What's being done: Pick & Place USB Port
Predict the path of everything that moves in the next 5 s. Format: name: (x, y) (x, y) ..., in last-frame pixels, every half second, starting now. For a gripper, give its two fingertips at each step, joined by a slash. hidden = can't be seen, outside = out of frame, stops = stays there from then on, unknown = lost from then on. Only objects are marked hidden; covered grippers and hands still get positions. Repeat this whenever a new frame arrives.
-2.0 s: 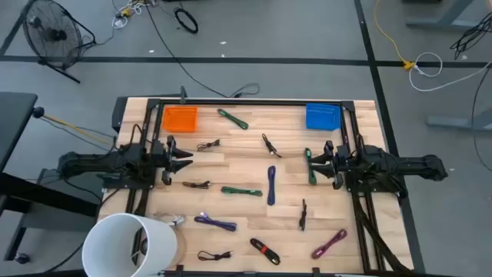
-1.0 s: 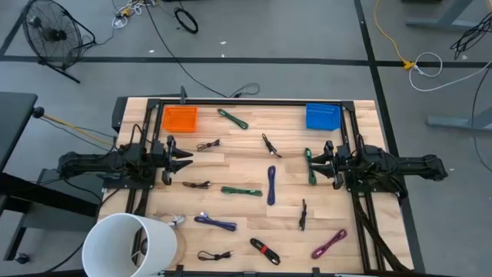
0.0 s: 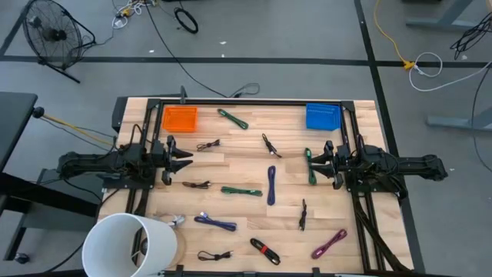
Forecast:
green bundled cable: (311, 166) (311, 166) (311, 166) (311, 166) (310, 166) (310, 166) (312, 164) (312, 155) (316, 141) (320, 127) (322, 120)
robot's right gripper: (309, 167)/(308, 161) (309, 164)/(308, 158) (316, 136)/(318, 132) (310, 152)/(313, 149) (309, 164)/(314, 159) (305, 167)/(311, 162) (306, 167)/(311, 163) (306, 157)/(306, 157) (329, 128)/(329, 128) (329, 122)/(330, 122) (327, 119)/(327, 118)

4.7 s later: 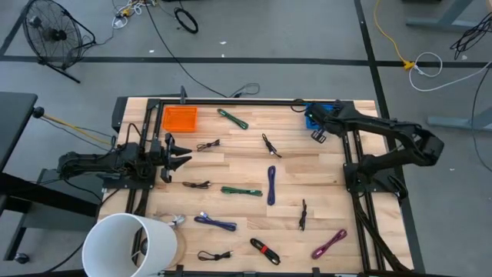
robot's right gripper: (326, 120)/(326, 120) (325, 117)/(325, 117) (330, 114)/(330, 114) (326, 116)/(326, 115) (327, 116)/(329, 112) (324, 118)/(328, 112) (312, 131)/(316, 125) (279, 151)/(282, 145) (268, 154)/(271, 147) stops

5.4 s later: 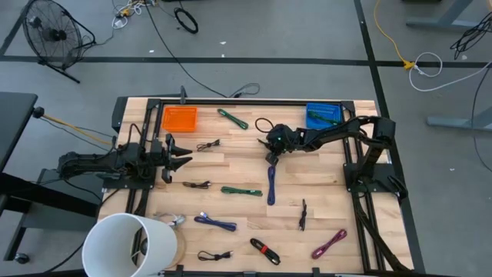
black USB cable: (269, 146) (250, 150) (238, 148) (240, 141) (240, 141) (239, 141) (239, 141) (238, 139) (237, 138) (207, 122) (183, 112)
robot's left gripper: (193, 152)/(193, 158) (188, 145)/(187, 151) (198, 141)/(197, 148) (227, 137)/(227, 145) (229, 133)/(230, 145) (235, 132)/(236, 144) (235, 137)/(235, 149) (235, 138)/(236, 143) (233, 131)/(233, 131) (202, 110)/(203, 110) (184, 113)/(184, 113)
robot's right gripper: (268, 149)/(268, 148) (245, 153)/(245, 153) (229, 155)/(229, 154) (237, 145)/(237, 144) (240, 147)/(240, 146) (238, 148)/(238, 147) (239, 141)/(239, 140) (238, 142)/(239, 141) (241, 148)/(241, 139) (244, 156)/(245, 144) (244, 167)/(244, 156)

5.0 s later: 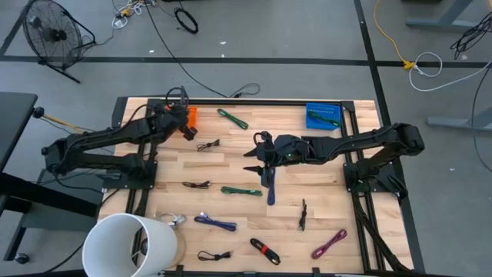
robot's left gripper: (184, 113)/(184, 113) (175, 118)/(175, 118) (174, 116)/(176, 118) (171, 111)/(175, 115) (175, 106)/(180, 109) (203, 139)/(206, 143) (206, 145)/(209, 149) (205, 143)/(208, 149) (205, 141)/(208, 147) (207, 145)/(209, 149) (203, 137)/(203, 138)

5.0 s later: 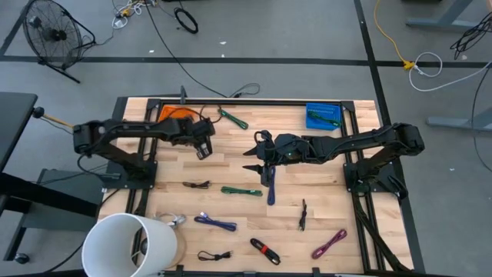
black USB cable: (204, 137) (184, 123) (178, 120) stops
robot's left gripper: (203, 137)/(203, 138) (173, 120)/(174, 120) (174, 113)/(174, 114) (172, 113)/(173, 115) (170, 112)/(175, 116) (183, 122)/(187, 127) (198, 161)/(199, 166) (195, 178)/(195, 187) (196, 179)/(196, 191) (194, 179)/(195, 191) (194, 186)/(194, 187)

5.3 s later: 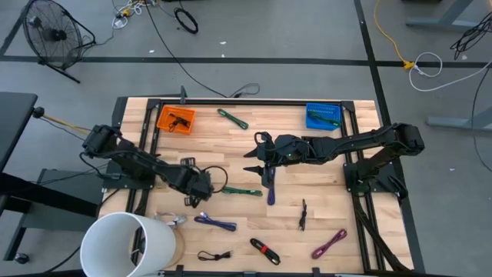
black USB cable: (199, 184) (201, 154) (201, 130) (193, 124) (185, 118) (181, 119) (179, 120) (179, 120) hidden hidden hidden
robot's left gripper: (195, 180)/(195, 182) (200, 154)/(200, 155) (204, 126)/(205, 127) (192, 113)/(193, 115) (188, 111)/(188, 112) (177, 114)/(178, 115) (179, 115)/(180, 116) (174, 120)/(175, 121) (172, 116)/(177, 122) (190, 115)/(194, 122) (231, 120)/(236, 127)

